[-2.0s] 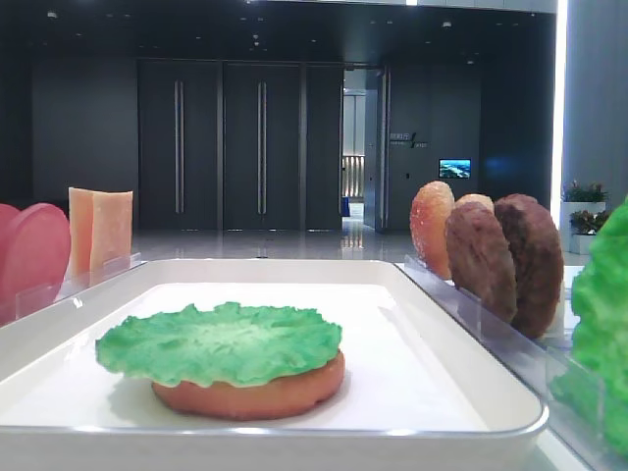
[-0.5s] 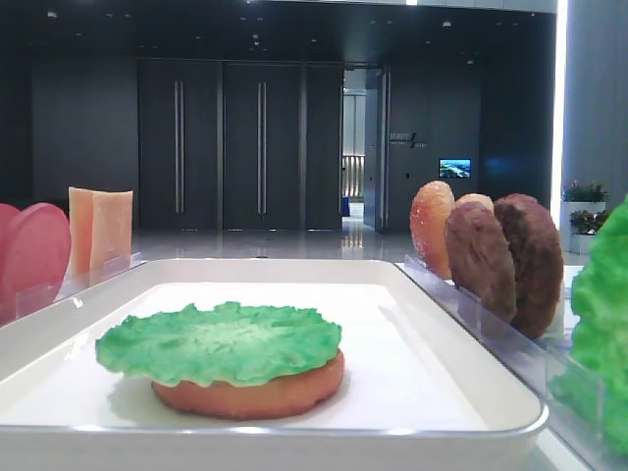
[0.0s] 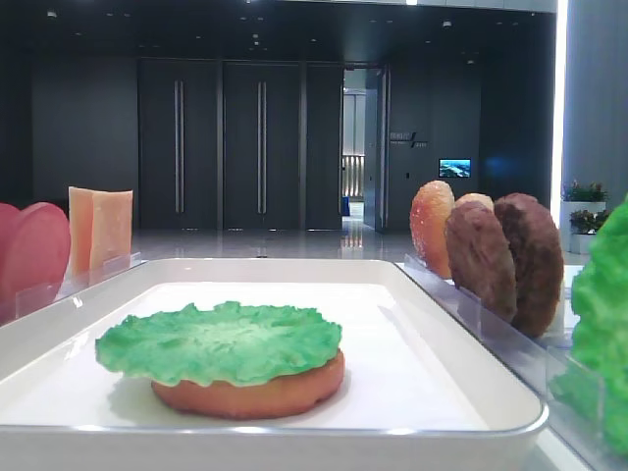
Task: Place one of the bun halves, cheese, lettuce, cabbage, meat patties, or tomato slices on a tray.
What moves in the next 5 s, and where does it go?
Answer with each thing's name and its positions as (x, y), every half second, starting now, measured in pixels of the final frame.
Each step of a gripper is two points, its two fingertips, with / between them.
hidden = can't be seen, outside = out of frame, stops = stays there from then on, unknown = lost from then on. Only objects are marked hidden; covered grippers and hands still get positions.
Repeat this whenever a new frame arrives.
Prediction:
robot's left gripper: outside outside outside (13, 74)/(95, 76) outside/(33, 139) outside/(55, 183) outside/(81, 224) (27, 223)/(108, 226) (29, 177)/(108, 184) (25, 212)/(105, 220) (24, 236)/(99, 245)

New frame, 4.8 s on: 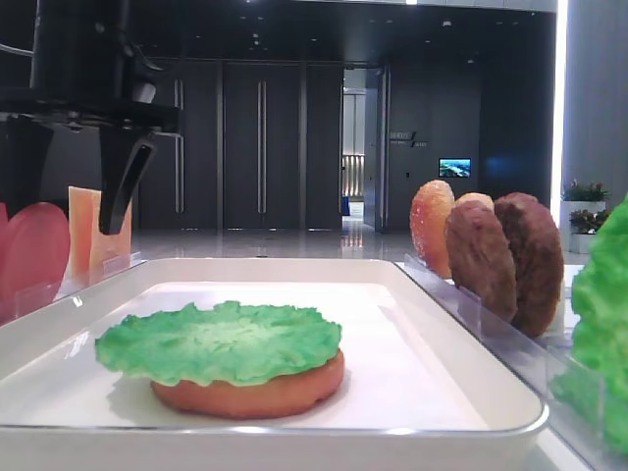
red tomato slice: (34, 265) (38, 268) (41, 270) (48, 257) (100, 220) (143, 160) (153, 102) (183, 64) (216, 70) (237, 120) (246, 186)
robot's left gripper: (23, 234)/(101, 243) (38, 237)/(85, 243) (57, 239)/(65, 240) (64, 223)/(72, 224) (95, 179)/(102, 179) (132, 119)/(140, 117) (124, 53)/(132, 50) (157, 21)/(164, 16) (192, 11)/(199, 3) (212, 65)/(217, 56) (213, 141)/(219, 134)

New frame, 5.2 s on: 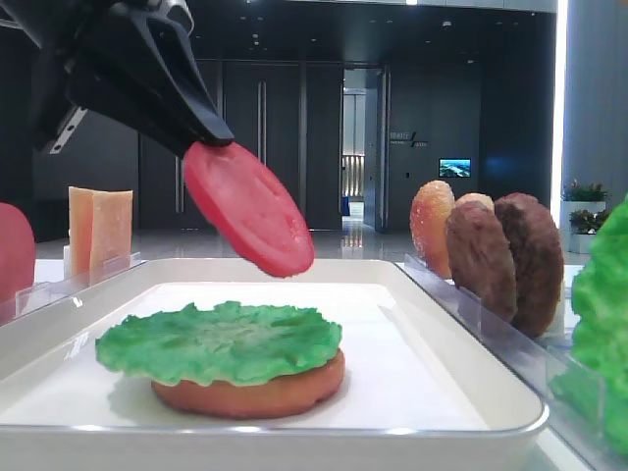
red tomato slice: (248, 208) (263, 241) (262, 262) (261, 278) (255, 285) (238, 312) (227, 330) stops
robot's left gripper: (219, 163)/(225, 156) (236, 198)/(241, 191) (235, 224)/(241, 217) (235, 235)/(241, 229) (224, 246)/(230, 240) (193, 273)/(232, 234) (129, 239)/(196, 186) outside/(59, 117) outside outside outside

